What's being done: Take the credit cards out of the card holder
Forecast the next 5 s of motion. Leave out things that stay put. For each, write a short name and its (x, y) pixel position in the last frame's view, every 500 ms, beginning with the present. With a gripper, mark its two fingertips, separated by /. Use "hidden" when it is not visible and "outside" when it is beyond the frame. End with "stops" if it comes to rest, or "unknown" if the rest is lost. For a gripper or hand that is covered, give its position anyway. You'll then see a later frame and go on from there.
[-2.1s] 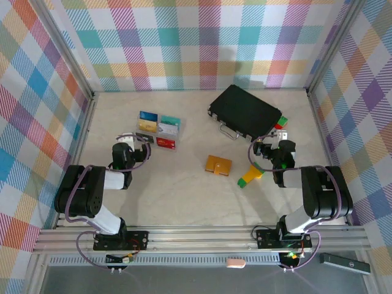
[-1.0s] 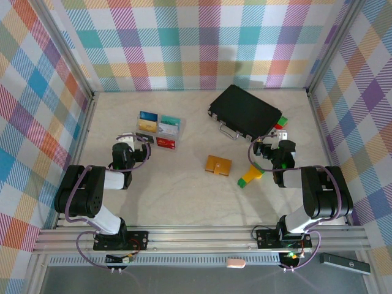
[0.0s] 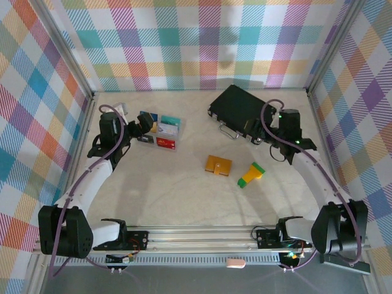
orange card holder: (218, 165) (216, 164) (214, 162) (210, 162) (205, 162) (200, 163) (200, 163) (201, 163) stops
robot's left gripper: (131, 124)/(149, 117) (142, 130)/(159, 123) (151, 132)/(167, 126) (161, 136)/(174, 132) (190, 146)/(200, 145) (192, 155)/(198, 155) (187, 165)/(193, 164) (188, 165)/(195, 162) (193, 164)/(198, 160) (194, 165)/(198, 161) (198, 162)/(198, 162)
robot's right gripper: (249, 126)/(267, 133) (221, 156)/(235, 162) (224, 163)/(231, 165) (206, 157)/(211, 157) (211, 156)/(217, 157) (210, 165)/(213, 167) (203, 153)/(206, 155) (207, 155)/(211, 156) (209, 163)/(212, 165) (208, 164)/(211, 165) (211, 160)/(217, 163)

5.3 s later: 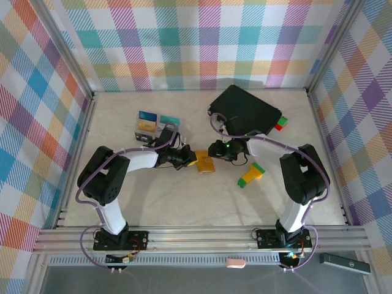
orange card holder: (204, 161) (204, 160) (204, 160) (203, 161) (203, 162) (200, 162) (194, 165) (198, 167) (202, 168) stops
robot's left gripper: (197, 160)/(197, 160) (198, 158)/(198, 158) (198, 159)/(198, 159) (196, 161)/(196, 161) (196, 161)/(196, 161) (180, 159)/(190, 153) (163, 158)/(175, 150) (185, 165)/(192, 162) (207, 165)/(207, 165) (209, 164)/(209, 164) (201, 157)/(204, 156)
robot's right gripper: (209, 155)/(217, 157) (203, 158)/(211, 159) (205, 159)/(212, 160) (214, 157)/(218, 158) (213, 161)/(215, 161) (209, 156)/(210, 156) (197, 155)/(198, 155) (219, 164)/(219, 164) (223, 164)/(225, 164) (217, 156)/(219, 157) (217, 165)/(218, 165)

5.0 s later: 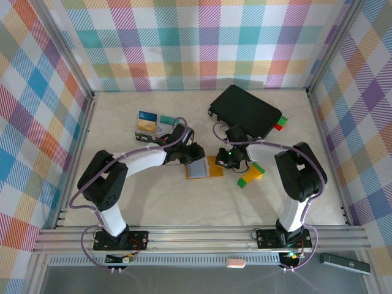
robot's left gripper: (199, 157)/(203, 155) (189, 164)/(193, 162) (192, 166)/(194, 165) (194, 165)/(196, 165) (195, 166)/(196, 165) (187, 162)/(192, 160) (194, 162)/(197, 161) (192, 166)/(194, 165) stops
robot's right gripper: (217, 164)/(218, 165) (217, 164)/(218, 165) (216, 164)/(218, 165) (217, 164)/(218, 165) (216, 164)/(218, 165) (218, 154)/(222, 156) (210, 162)/(212, 163) (207, 166)/(209, 166) (205, 165)/(207, 166) (207, 165)/(207, 165) (210, 163)/(211, 163)

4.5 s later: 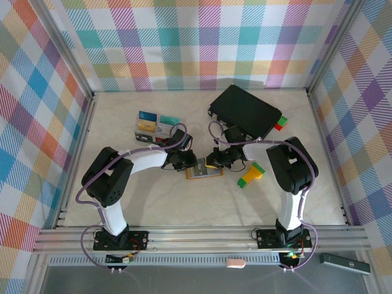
orange card holder: (204, 168) (202, 167) (202, 167) (199, 167) stops
black VIP card: (200, 167) (205, 165) (204, 165) (209, 163) (210, 154) (203, 140) (200, 131) (183, 130) (164, 134) (150, 139) hidden
robot's left gripper: (192, 165)/(195, 164) (192, 165)/(195, 164) (196, 165)/(197, 165) (196, 165)/(197, 164) (184, 155)/(193, 151) (184, 141)/(194, 134) (195, 134)/(197, 132) (187, 131)/(187, 131) (151, 137)/(151, 137) (141, 138)/(141, 138) (140, 137)/(140, 137)
robot's right gripper: (206, 165)/(207, 165) (211, 163)/(211, 164) (207, 162)/(209, 163) (209, 162)/(210, 162) (213, 152)/(213, 152) (206, 138)/(206, 138) (205, 126)/(205, 126) (206, 126)/(212, 131) (217, 131)/(234, 135) (216, 128)/(235, 131) (216, 129)/(234, 132)

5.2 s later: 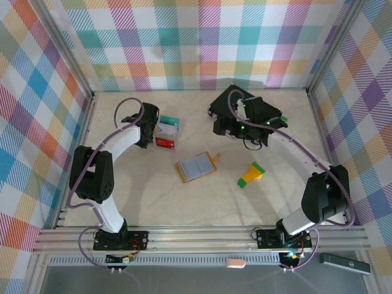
robot's left gripper: (142, 136)/(142, 136) (144, 137)/(144, 136) (146, 136)/(148, 132) (139, 130)/(145, 121) (133, 142)/(148, 127) (134, 142)/(150, 128) (139, 145)/(155, 132) (140, 147)/(155, 133) (140, 147)/(155, 133) (139, 147)/(155, 134) (141, 150)/(155, 138)
robot's right gripper: (216, 129)/(234, 131) (215, 128)/(234, 131) (215, 129)/(234, 131) (214, 132)/(232, 134) (194, 159)/(211, 157) (190, 165)/(208, 165) (192, 169)/(210, 172) (183, 164)/(201, 164) (188, 171)/(203, 169) (188, 171)/(204, 169) (191, 170)/(201, 169)

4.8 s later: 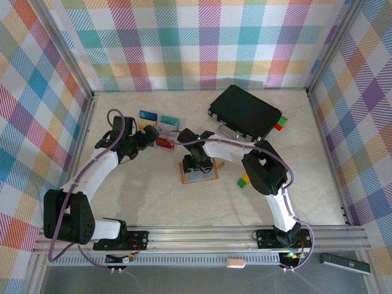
robot's left gripper: (140, 148)/(155, 135) (151, 153)/(160, 146) (178, 161)/(180, 160) (187, 168)/(187, 168) (187, 166)/(187, 166) (186, 166)/(188, 165) (180, 162)/(185, 159) (184, 165)/(186, 163) stops
robot's right gripper: (190, 171)/(202, 169) (194, 169)/(202, 169) (196, 169)/(201, 169) (197, 168)/(202, 168) (213, 164)/(222, 164) (222, 153)/(232, 155) (207, 157)/(213, 158) (199, 163)/(202, 163) (197, 166)/(199, 167) stops

